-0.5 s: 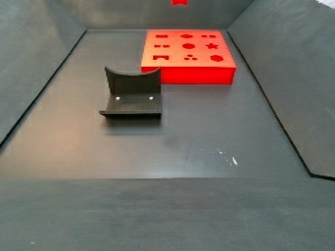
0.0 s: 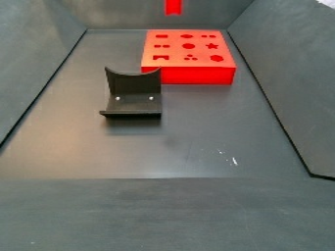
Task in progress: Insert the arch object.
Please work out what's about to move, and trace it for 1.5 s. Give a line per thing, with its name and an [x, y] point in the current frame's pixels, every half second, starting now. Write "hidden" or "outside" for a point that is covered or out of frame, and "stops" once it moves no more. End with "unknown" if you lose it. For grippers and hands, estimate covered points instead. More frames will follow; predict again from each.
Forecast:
red arch peg: [173, 7] [168, 20] [161, 25] [162, 30]

